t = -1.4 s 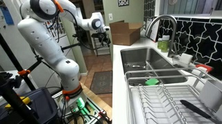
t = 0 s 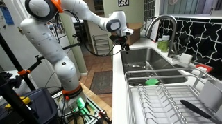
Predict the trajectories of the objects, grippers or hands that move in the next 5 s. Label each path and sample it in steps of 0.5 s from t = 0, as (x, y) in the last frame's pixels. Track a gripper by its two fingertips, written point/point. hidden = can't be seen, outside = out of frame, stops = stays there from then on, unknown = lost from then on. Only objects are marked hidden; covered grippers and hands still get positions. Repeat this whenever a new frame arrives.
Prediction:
gripper: (128, 54)/(123, 50) (127, 53)/(123, 50) (135, 57)/(131, 53) (143, 64)/(139, 59) (143, 64)/(140, 59) (149, 72)/(143, 68) (150, 77)/(144, 74) (153, 83)/(146, 79) (155, 84)/(148, 80) stops

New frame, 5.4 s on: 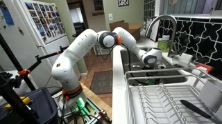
green sponge: (152, 82) (151, 82) (151, 81) (150, 81) (149, 80) (148, 78) (147, 75) (146, 73) (144, 67) (143, 56) (145, 47)
gripper: (155, 84)/(149, 80) (154, 83)/(149, 81) (154, 83)/(149, 81) (153, 83)/(149, 80) (152, 81)/(149, 79) (152, 75)/(150, 74) (149, 76)/(148, 74) (148, 72)/(147, 71) (146, 67)/(145, 66) (145, 56)/(145, 55) (146, 45)/(145, 45)

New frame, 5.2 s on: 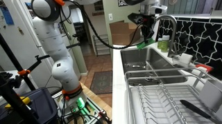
gripper: (146, 43)/(146, 43) (147, 41)/(147, 41) (147, 40)/(147, 40) stops

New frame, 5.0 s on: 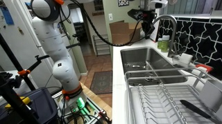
gripper: (147, 39)/(147, 39) (148, 44)/(144, 41) (152, 62)/(146, 57) (151, 70)/(146, 66) (152, 70)/(146, 65) (150, 80)/(145, 75) (149, 89)/(144, 83) (151, 91)/(147, 85) (153, 93)/(149, 87) stops

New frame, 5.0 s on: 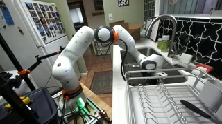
green sponge: hidden hidden hidden hidden hidden hidden hidden (149, 81) (143, 68) (134, 58) (128, 61)
gripper: (154, 94)/(150, 88) (153, 94)/(150, 89) (153, 94)/(150, 89) (153, 93)/(150, 89) (154, 93)/(150, 87) (153, 91)/(152, 89) (150, 88)/(150, 88) (148, 80)/(148, 80) (143, 64)/(143, 64) (131, 56)/(131, 56) (121, 62)/(121, 62)

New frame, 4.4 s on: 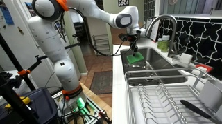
green sponge: (135, 58) (129, 61) (124, 64) (118, 66) (118, 66) (118, 66) (118, 66) (119, 66) (119, 66) (120, 65) (121, 63)
gripper: (134, 56)/(134, 56) (123, 61)/(122, 61) (118, 64)/(118, 64) (119, 64)/(118, 63) (120, 66)/(118, 62) (121, 68)/(119, 64) (122, 68)/(118, 64) (120, 68)/(118, 65) (120, 68)/(118, 65) (121, 66)/(119, 64) (122, 64)/(121, 62)

